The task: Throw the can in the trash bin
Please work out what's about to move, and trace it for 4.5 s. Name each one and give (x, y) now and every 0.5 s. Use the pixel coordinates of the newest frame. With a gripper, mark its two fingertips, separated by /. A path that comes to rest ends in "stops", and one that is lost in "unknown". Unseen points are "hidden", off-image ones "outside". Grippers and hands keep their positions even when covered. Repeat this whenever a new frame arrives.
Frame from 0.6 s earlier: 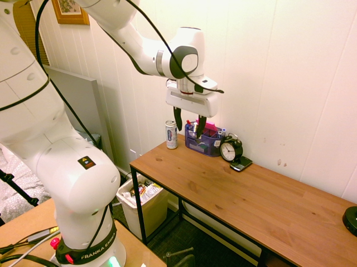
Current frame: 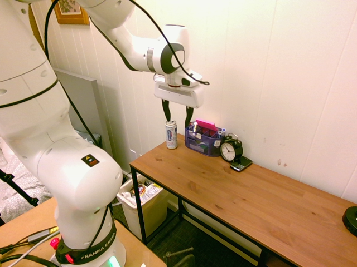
silver beverage can: (171, 135) (171, 135) (171, 135) (171, 135) (171, 135) (171, 135) (160, 130) (143, 123) (138, 124) (138, 127)
robot gripper: (168, 122)/(186, 127) (165, 123)/(182, 128) (162, 124)/(177, 128) (159, 125)/(173, 129) (162, 126)/(174, 130) (165, 127)/(176, 131) (155, 124)/(165, 126) (138, 117)/(148, 119) (133, 117)/(143, 119) (133, 119)/(143, 121)

